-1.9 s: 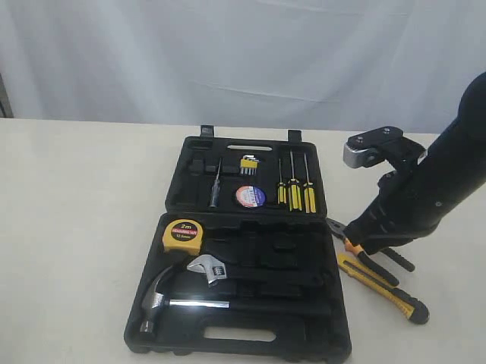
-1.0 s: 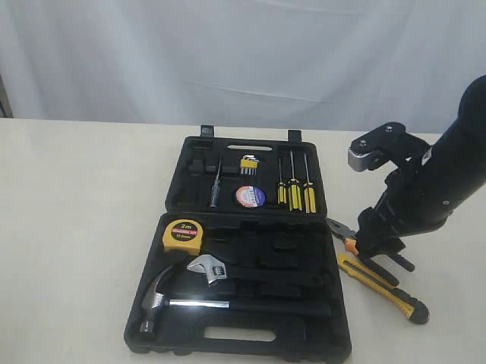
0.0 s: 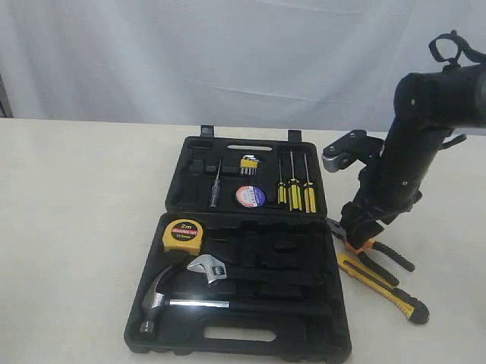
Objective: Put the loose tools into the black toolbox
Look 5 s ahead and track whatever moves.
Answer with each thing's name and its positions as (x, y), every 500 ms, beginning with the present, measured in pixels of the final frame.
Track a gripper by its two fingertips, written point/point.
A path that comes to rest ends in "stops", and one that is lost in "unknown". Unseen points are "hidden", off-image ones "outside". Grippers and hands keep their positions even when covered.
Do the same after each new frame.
pliers with orange and black handles: (372, 253) (372, 253) (371, 254) (379, 204) (317, 201) (267, 213) (261, 227) (255, 236) stops
robot's right gripper: (437, 164)/(475, 147) (426, 172)/(460, 153) (423, 183)/(455, 166) (443, 157)/(469, 141) (355, 109)/(370, 84) (333, 140)/(342, 115) (330, 154)/(336, 129) (322, 159)/(323, 134) (319, 163)/(321, 138) (316, 173)/(323, 139) (311, 135)/(329, 97)

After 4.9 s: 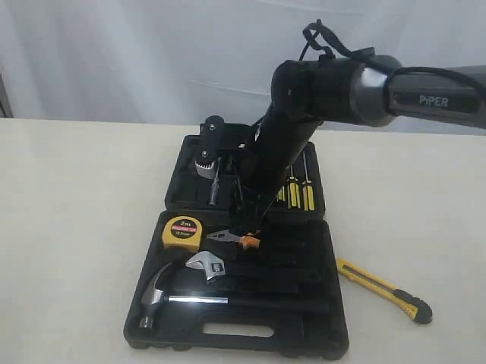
robot's right gripper: (312, 137)/(329, 98) (329, 116)/(330, 115) (352, 120)/(352, 120) (354, 137)/(354, 137) (351, 139)/(352, 139) (340, 141)/(340, 141) (332, 159)/(332, 159) (331, 121)/(331, 121) (361, 95)/(362, 95) (484, 135)/outside (464, 180)/outside

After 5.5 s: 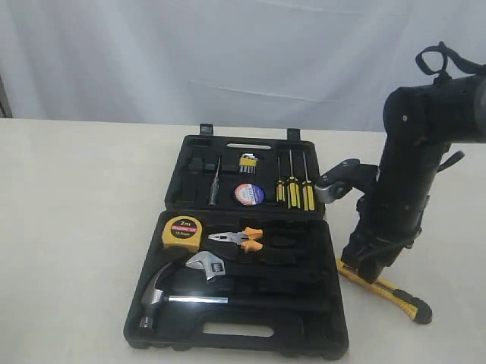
yellow utility knife: (385, 291) (385, 291) (395, 285) (410, 271) (384, 193) (232, 142) (190, 166) (182, 171) (185, 176) stops
robot's right gripper: (444, 196)/(468, 184) (429, 210)/(457, 192) (454, 221)/(470, 213) (473, 187)/outside (468, 102)/outside (323, 31)/(346, 33) (262, 55)/(281, 58) (266, 55)/(283, 57) (264, 72)/(281, 74) (262, 82)/(278, 83) (256, 85)/(273, 86)

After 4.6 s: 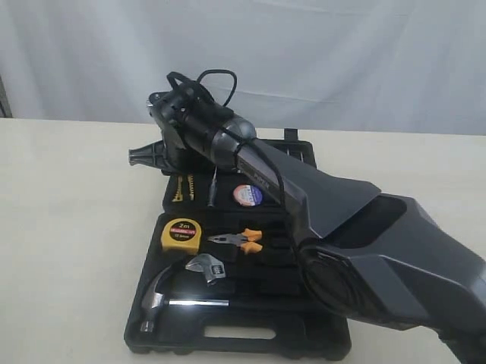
robot's right gripper: (260, 82)/(277, 83) (254, 86)/(273, 87) (246, 92)/(275, 96) (250, 61)/(277, 65) (269, 60)/(270, 60) (261, 71)/(261, 71) (267, 80)/(267, 80) (268, 90)/(268, 90) (247, 45)/(248, 45) outside (424, 7)/(425, 7)

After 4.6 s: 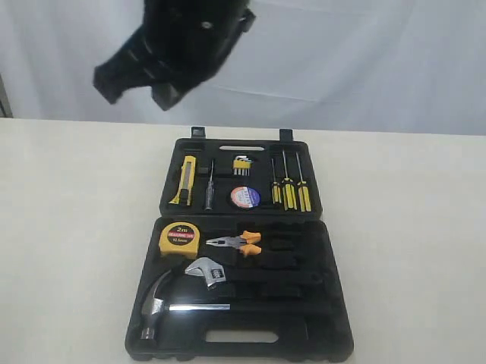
pliers with orange and black handles: (254, 244) (254, 244) (254, 244) (254, 244) (254, 244) (254, 244) (254, 244) (255, 248) (258, 262) hidden hidden
yellow utility knife: (184, 180) (184, 180) (184, 180) (184, 180) (184, 180) (184, 180) (184, 180) (184, 183) (187, 194) hidden hidden
black toolbox: (239, 250) (239, 250) (239, 250) (239, 250) (239, 250) (239, 250) (239, 250) (240, 254) (243, 269) stops
robot's right gripper: outside (445, 35)/(445, 35) (404, 164)/(404, 164) (337, 216)/(337, 215) (286, 216)/(303, 180) (284, 250)/(297, 215) (279, 258)/(290, 224) (288, 243)/(292, 228) (282, 257)/(285, 240) (299, 113)/(303, 100) (338, 99)/(342, 91)

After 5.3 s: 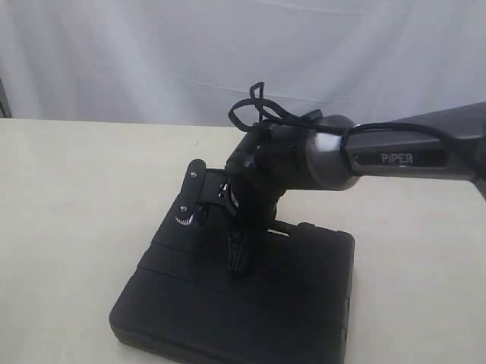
black toolbox: (236, 284) (236, 284) (236, 278) (236, 275) (237, 273) (238, 275) (238, 279) stops
robot's right gripper: (315, 139)/(315, 139) (316, 141)/(317, 138) (319, 127)/(322, 122) (319, 115)/(324, 106) (320, 116)/(325, 107) (324, 122)/(331, 112) (316, 129)/(345, 103) (318, 129)/(348, 104) (345, 97)/(375, 69) (408, 108)/(438, 85) outside

